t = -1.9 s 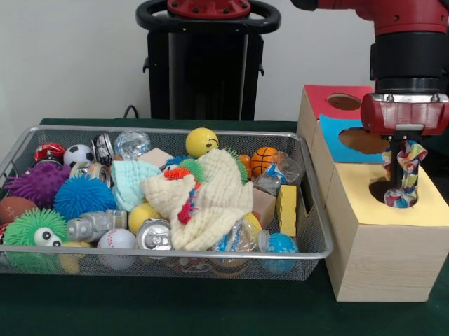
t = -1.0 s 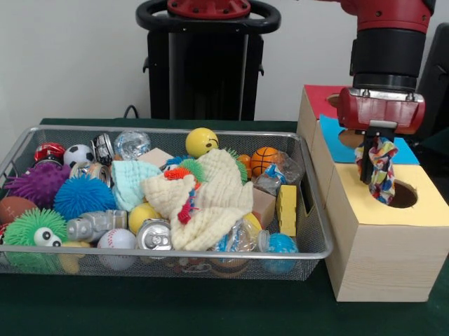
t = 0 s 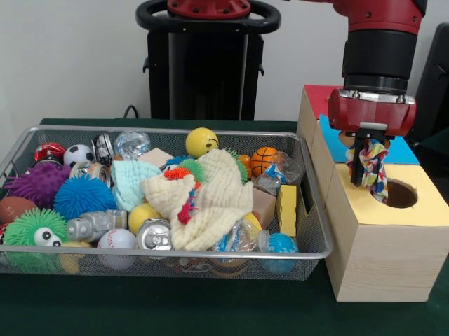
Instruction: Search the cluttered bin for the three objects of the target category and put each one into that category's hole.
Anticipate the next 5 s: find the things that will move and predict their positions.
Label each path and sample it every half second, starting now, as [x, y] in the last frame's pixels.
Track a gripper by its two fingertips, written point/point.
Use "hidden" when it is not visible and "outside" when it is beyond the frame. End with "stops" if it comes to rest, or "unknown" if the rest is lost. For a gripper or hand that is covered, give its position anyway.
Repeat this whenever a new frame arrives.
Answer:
multicolored patterned cloth: [370, 168] [372, 169] [373, 170] [383, 170] [390, 171] [392, 171] [391, 171] [394, 171] [396, 165] [389, 167] [383, 174]
gripper: [359, 183]/[359, 183] [361, 184]/[361, 184] [362, 183]/[362, 183] [372, 182]/[372, 182] [379, 181]/[379, 181] [380, 181]/[380, 181] [398, 182]/[367, 180] [404, 181]/[373, 178] [407, 172]/[376, 170] [405, 166]/[374, 163] [404, 168]/[370, 163]

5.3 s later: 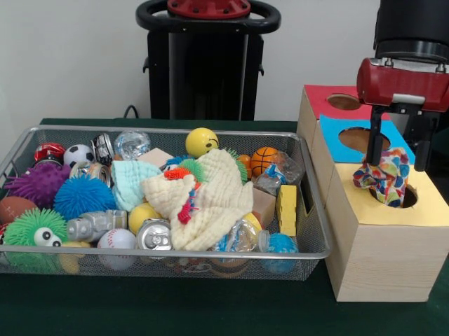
gripper: [409, 168]/[374, 163] [410, 165]/[375, 160] [399, 149]/[365, 143] [401, 128]/[366, 122] [389, 114]/[387, 113] [375, 109]/[375, 109] [357, 112]/[357, 112] [329, 119]/[329, 119] [325, 130]/[325, 130] [345, 141]/[345, 141] [363, 150]/[363, 150]

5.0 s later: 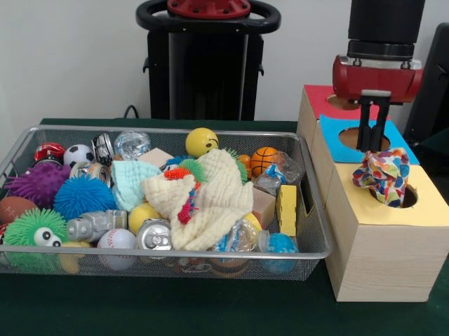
multicolored patterned cloth: [384, 176] [385, 178] [387, 180] [387, 181] [385, 181] [392, 188] [401, 192] [403, 192] [399, 192] [392, 193] [391, 197]
gripper: [364, 150]/[364, 150] [368, 159]/[368, 159] [369, 167]/[369, 167] [368, 173]/[368, 173] [365, 176]/[365, 176] [369, 187]/[369, 187] [385, 190]/[385, 190] [394, 194]/[394, 194] [381, 196]/[381, 196] [370, 204]/[370, 204] [370, 222]/[370, 222]

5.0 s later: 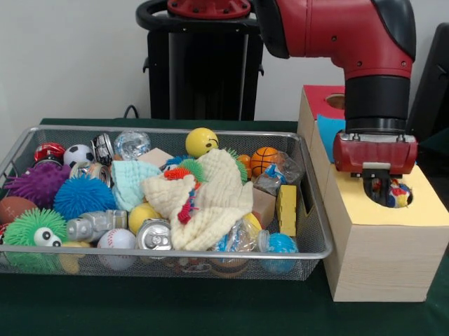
gripper: [370, 222]/[370, 222] [374, 229]/[374, 229] [373, 226]/[373, 226] [370, 204]/[370, 204] [369, 197]/[369, 197] [371, 197]/[371, 197] [381, 177]/[381, 177] [383, 175]/[383, 175] [384, 177]/[384, 177] [381, 179]/[381, 179] [379, 192]/[379, 192]

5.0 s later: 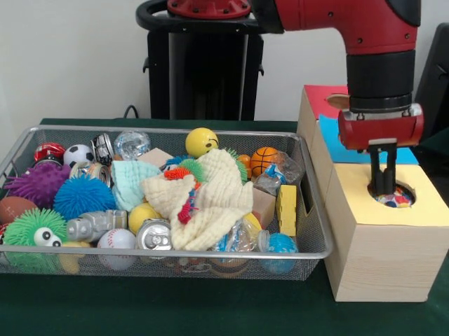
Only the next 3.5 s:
gripper: [379, 192]/[379, 192] [383, 214]/[383, 214] [387, 213]/[387, 213] [392, 190]/[392, 190] [389, 158]/[389, 158] [369, 125]/[369, 125] [345, 90]/[345, 90] [337, 73]/[337, 73]

